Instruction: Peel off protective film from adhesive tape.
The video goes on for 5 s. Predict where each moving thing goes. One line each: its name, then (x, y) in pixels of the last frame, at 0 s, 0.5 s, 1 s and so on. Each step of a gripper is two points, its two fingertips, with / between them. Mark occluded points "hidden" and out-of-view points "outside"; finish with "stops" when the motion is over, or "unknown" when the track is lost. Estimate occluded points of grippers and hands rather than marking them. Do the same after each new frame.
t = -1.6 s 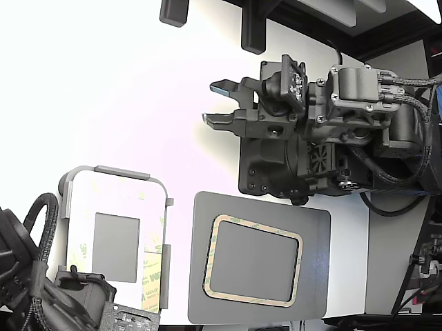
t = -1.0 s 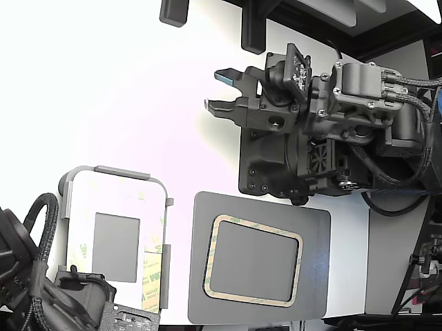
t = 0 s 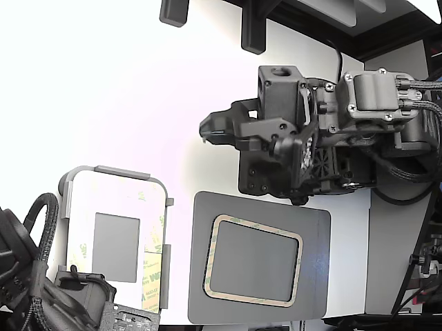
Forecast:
right gripper: (200, 132)/(204, 141) (182, 161)/(187, 170) (163, 190)/(171, 199) (150, 215)/(158, 224) (141, 239)/(148, 246) (132, 262)/(138, 268) (128, 275)/(133, 280) (127, 281)/(131, 286) (125, 284)/(129, 289) (123, 288)/(127, 293) (124, 292)/(127, 297)

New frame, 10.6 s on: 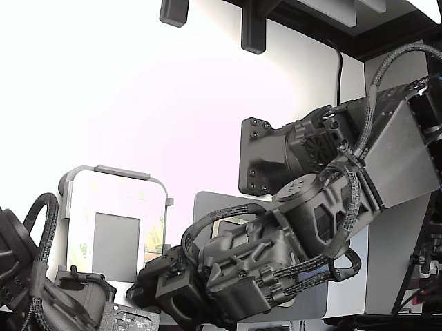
right gripper: (126, 294)/(129, 298) (127, 296)/(130, 299) (128, 297)/(130, 301) (128, 299)/(131, 302) (128, 300)/(131, 303) (128, 301)/(131, 304) stops

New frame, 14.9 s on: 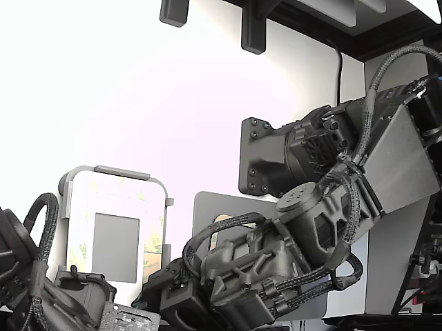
right gripper: (131, 304)/(135, 307) (132, 304)/(135, 307) (132, 304)/(135, 307) (133, 303)/(137, 306) (134, 302)/(137, 306) (134, 301)/(137, 305) (134, 300)/(137, 304) (132, 298)/(136, 302) (137, 290)/(142, 296) (168, 257)/(177, 267) (200, 224)/(212, 238)

